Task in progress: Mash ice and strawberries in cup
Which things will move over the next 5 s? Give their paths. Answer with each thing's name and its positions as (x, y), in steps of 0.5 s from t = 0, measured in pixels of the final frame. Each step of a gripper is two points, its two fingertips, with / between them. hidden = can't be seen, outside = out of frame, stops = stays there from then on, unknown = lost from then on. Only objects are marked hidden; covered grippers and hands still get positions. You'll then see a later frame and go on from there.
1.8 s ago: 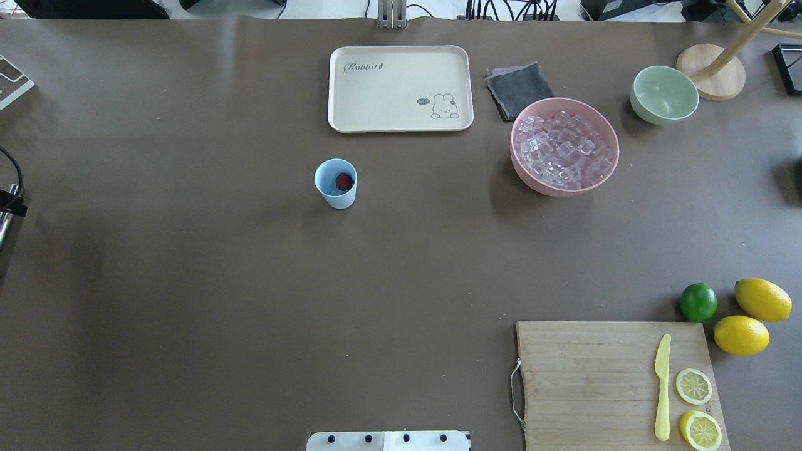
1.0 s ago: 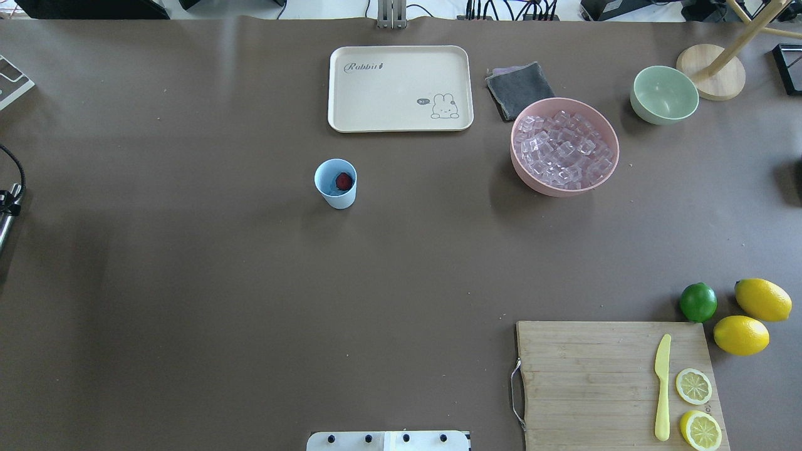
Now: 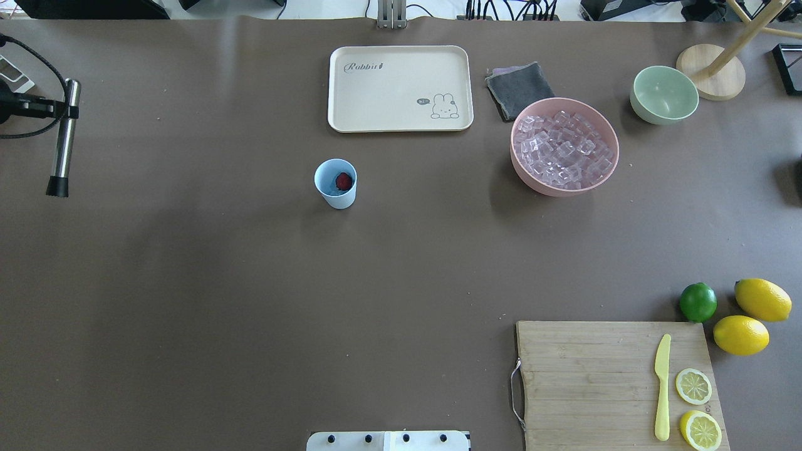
steel muddler with black tip: (65, 138) (156, 120) (248, 102) (303, 96) (320, 103) (334, 114) (338, 134) (333, 137) (330, 123) (329, 120) (335, 134)
robot's left gripper: (64, 112)/(77, 114) (128, 28)/(142, 29) (261, 47)/(276, 48) (301, 72)/(317, 74) (324, 75)/(339, 78) (327, 85)/(342, 88) (332, 110)/(346, 113) (326, 116)/(340, 119) (324, 88)/(339, 92) (320, 93)/(336, 97) (327, 117)/(342, 120)

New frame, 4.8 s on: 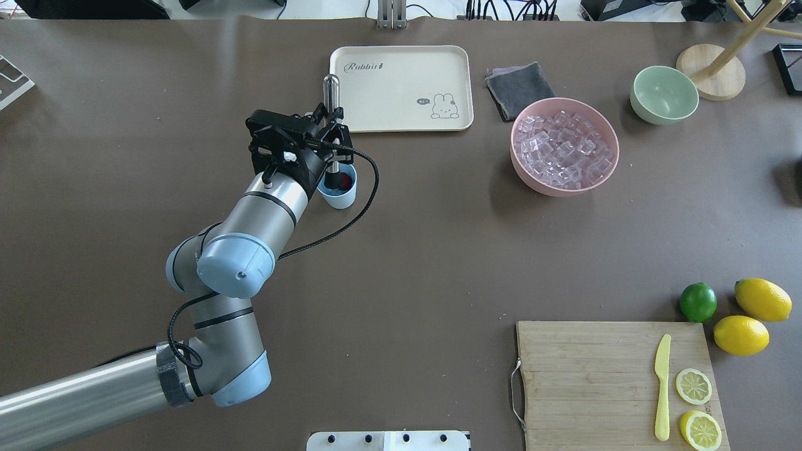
steel muddler with black tip: (332, 133) (334, 128) (312, 86) (232, 119) (148, 153) (63, 187) (9, 213) (4, 225) (16, 231) stops
robot's left gripper: (325, 108)/(340, 112) (330, 104)/(344, 107) (306, 53)/(320, 57) (231, 85)/(245, 86) (135, 148)/(148, 150) (45, 162)/(58, 166) (5, 190)/(18, 193) (3, 199)/(17, 201) outside/(24, 202) (4, 191)/(46, 195) outside/(30, 146)

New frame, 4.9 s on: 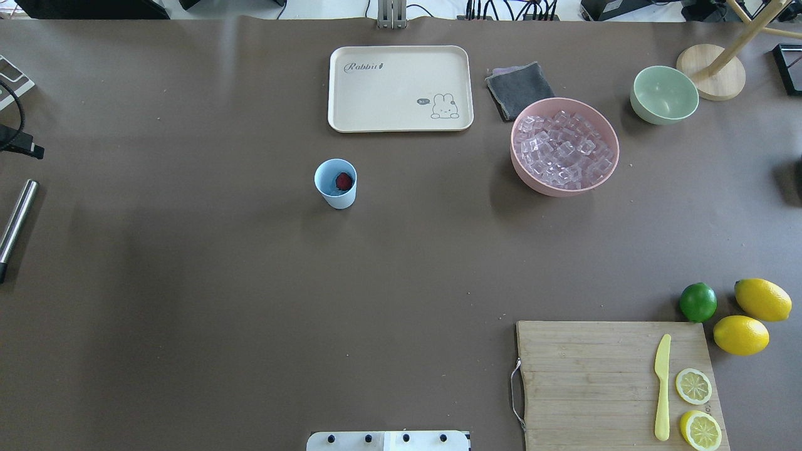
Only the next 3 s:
robot's left gripper: outside/(40, 154) outside outside outside outside outside outside

